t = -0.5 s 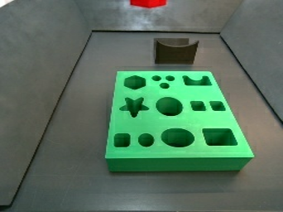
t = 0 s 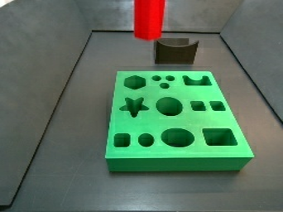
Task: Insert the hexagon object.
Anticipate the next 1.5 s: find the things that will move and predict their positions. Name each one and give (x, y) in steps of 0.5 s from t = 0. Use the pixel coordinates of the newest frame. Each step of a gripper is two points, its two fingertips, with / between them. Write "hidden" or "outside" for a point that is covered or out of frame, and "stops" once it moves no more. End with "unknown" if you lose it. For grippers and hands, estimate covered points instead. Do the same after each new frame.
red hexagonal peg: (149, 10) (141, 35) (139, 54) (138, 61)
robot gripper: outside (126, 23)/(157, 24) (125, 45)/(153, 45) (125, 52)/(152, 53)

